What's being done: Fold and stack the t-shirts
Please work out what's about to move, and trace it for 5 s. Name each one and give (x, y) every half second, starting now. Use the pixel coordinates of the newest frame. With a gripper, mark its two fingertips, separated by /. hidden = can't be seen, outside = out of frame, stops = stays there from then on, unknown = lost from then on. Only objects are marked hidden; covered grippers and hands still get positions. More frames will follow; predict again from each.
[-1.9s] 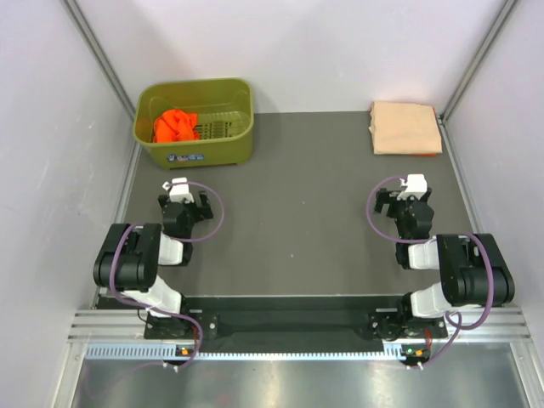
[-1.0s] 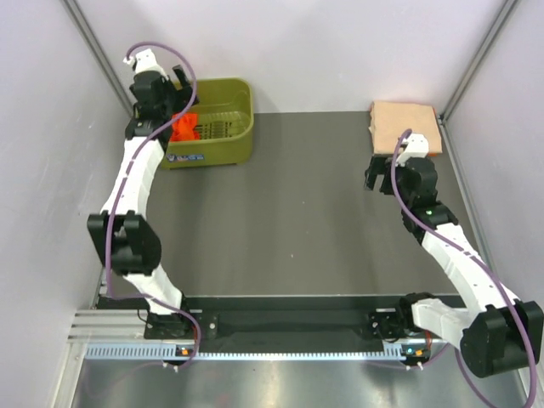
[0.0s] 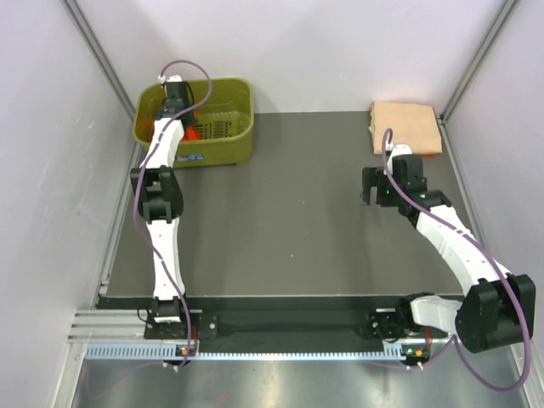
orange t-shirt: (175, 127) (195, 120) (219, 177) (235, 253) (235, 253) (236, 252) (249, 233) (299, 160) (273, 202) (269, 208) (271, 207)
robot's left gripper: (185, 123)/(185, 123) (171, 53)/(171, 53) (194, 156)/(212, 150) (191, 205)/(214, 195) (199, 237)/(214, 223) (203, 250)/(218, 234) (202, 245)/(217, 229) (182, 225)/(198, 209) (174, 234)/(194, 216) (245, 217)/(270, 213) (300, 198)/(321, 204)
robot's right gripper: (363, 195)/(393, 194) (344, 192)/(372, 192) (328, 205)/(353, 204) (273, 274)/(294, 263) (248, 250)/(266, 240) (253, 229)/(254, 229) (292, 176)/(292, 176) (254, 89)/(254, 89) (243, 197)/(257, 191) (319, 199)/(335, 200) (354, 213)/(367, 219)

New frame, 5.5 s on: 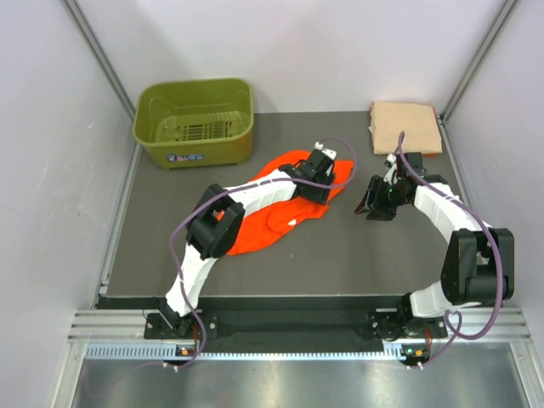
orange t-shirt: (274, 206) (274, 206) (315, 217) (348, 200) (320, 221) (302, 235) (302, 235) (303, 235) (318, 230) (309, 239) (304, 244)
robot's left gripper: (312, 196)/(324, 201) (319, 199)/(319, 199) (349, 173)/(349, 173) (343, 140)/(343, 140) (247, 205)/(252, 202) (234, 235)/(256, 225) (266, 256)/(289, 246) (285, 247)/(286, 247) (265, 221)/(265, 221) (228, 257)/(244, 253) (256, 209)/(284, 208)
robot's right gripper: (357, 212)/(367, 217) (358, 211)/(368, 216) (362, 210)/(373, 214) (351, 207)/(373, 210) (336, 223)/(356, 226) (312, 220)/(333, 217) (315, 239)/(332, 236) (327, 232)/(327, 232) (378, 196)/(378, 196) (384, 217)/(387, 217) (357, 224)/(379, 227)

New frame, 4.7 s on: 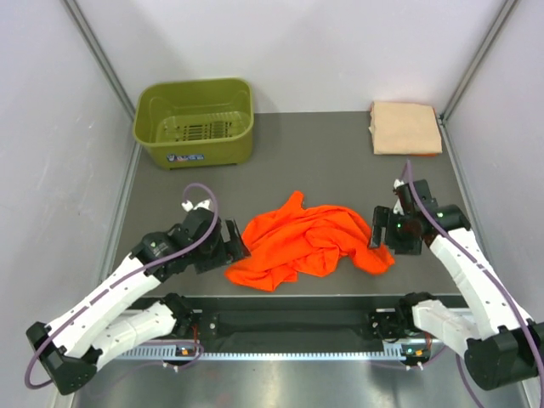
orange t-shirt: (304, 244) (304, 244) (303, 243) (299, 238) (299, 232) (305, 230) (306, 235) (306, 235) (310, 242) (310, 250) (309, 250)
robot's left gripper: (221, 263)/(249, 254) (276, 190)/(302, 194) (286, 198)/(289, 198) (272, 179)/(272, 179) (282, 179)/(295, 180) (245, 175)/(268, 174) (258, 214)/(279, 215) (260, 224)/(260, 224) (269, 240)/(269, 240) (240, 225)/(260, 222) (256, 223)/(276, 217)
robot's right gripper: (371, 246)/(396, 250) (349, 217)/(371, 220) (356, 221)/(375, 222) (360, 226)/(370, 227) (364, 185)/(364, 185) (390, 195)/(390, 195) (394, 219)/(394, 219) (387, 217)/(387, 217) (375, 218)/(375, 218) (376, 229)/(376, 229) (374, 221)/(374, 221)

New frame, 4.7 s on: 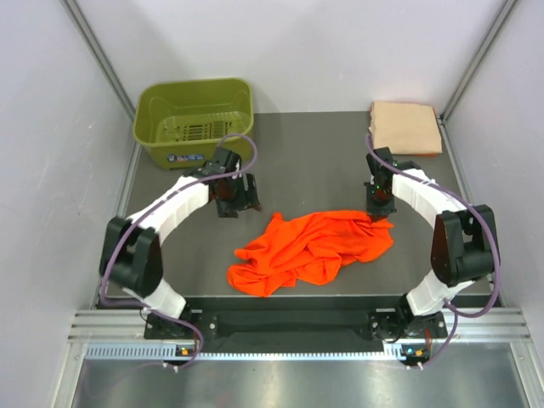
robot's left gripper: (239, 216)/(261, 210) (270, 226)/(277, 224) (273, 185)/(273, 185) (277, 255)/(288, 261) (269, 190)/(287, 194) (241, 194)/(258, 191) (215, 196)/(232, 190) (238, 205)/(254, 201) (278, 214)/(297, 218) (292, 222)/(300, 226) (297, 233)/(305, 237)
robot's right gripper: (375, 220)/(375, 220) (373, 221)/(373, 221) (364, 220)/(365, 220) (368, 237)/(368, 237) (360, 235)/(365, 236) (297, 217)/(314, 210) (275, 239)/(283, 235) (300, 255)/(300, 255) (313, 259)/(313, 259) stops

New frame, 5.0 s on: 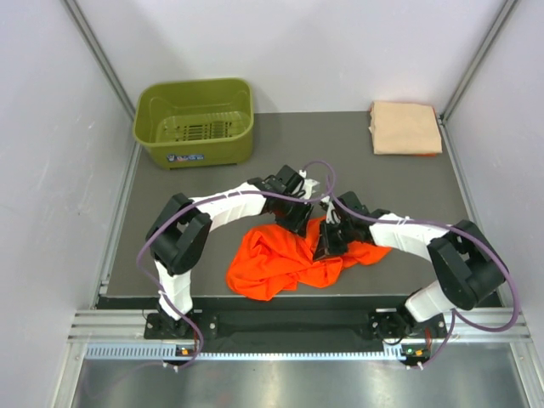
orange t-shirt: (302, 255) (303, 255) (303, 255) (304, 256) (304, 256) (302, 253) (288, 246) (271, 243) (264, 243) (264, 243) (257, 231)
robot's left gripper: (297, 233)/(305, 237) (298, 234)/(306, 238) (301, 233)/(308, 237) (302, 237)/(307, 241) (304, 240)/(304, 240) (292, 205)/(292, 205) (220, 184)/(220, 184) (186, 175)/(186, 175) (200, 177)/(200, 177) (200, 180)/(200, 180) (190, 182)/(190, 182)
robot's right gripper: (315, 257)/(315, 257) (318, 258)/(318, 258) (319, 257)/(319, 257) (321, 259)/(322, 259) (321, 259)/(322, 259) (312, 236)/(317, 236) (357, 212)/(373, 217) (349, 218)/(368, 223) (303, 217)/(321, 210) (296, 248)/(305, 241) (288, 176)/(288, 176)

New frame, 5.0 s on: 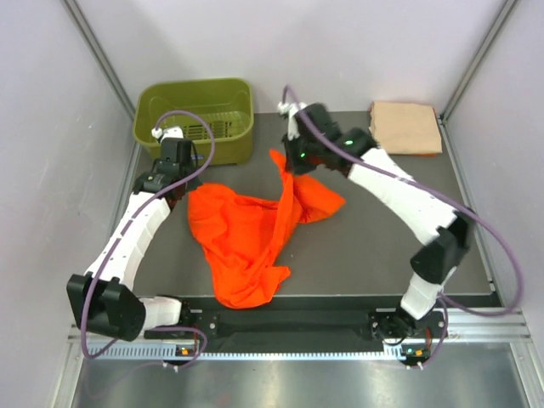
orange t-shirt: (257, 230) (259, 239) (265, 240) (270, 242) (274, 243) (274, 242) (277, 214) (254, 185) (255, 200) (270, 192) (280, 148)
robot's left gripper: (189, 181)/(189, 181) (186, 179)/(186, 179) (191, 189)/(191, 189) (196, 196)/(196, 196) (196, 197)/(196, 197) (195, 198)/(195, 198) (181, 170)/(181, 170) (140, 129)/(140, 129) (69, 127)/(69, 127) (173, 111)/(173, 111) (199, 81)/(199, 81)
robot's right gripper: (288, 169)/(288, 169) (353, 260)/(356, 260) (320, 211)/(335, 210) (288, 177)/(300, 177) (288, 184)/(298, 184) (296, 184)/(297, 184) (326, 145)/(326, 145) (380, 112)/(380, 112) (452, 147)/(452, 147) (384, 161)/(384, 161) (391, 113)/(391, 113)

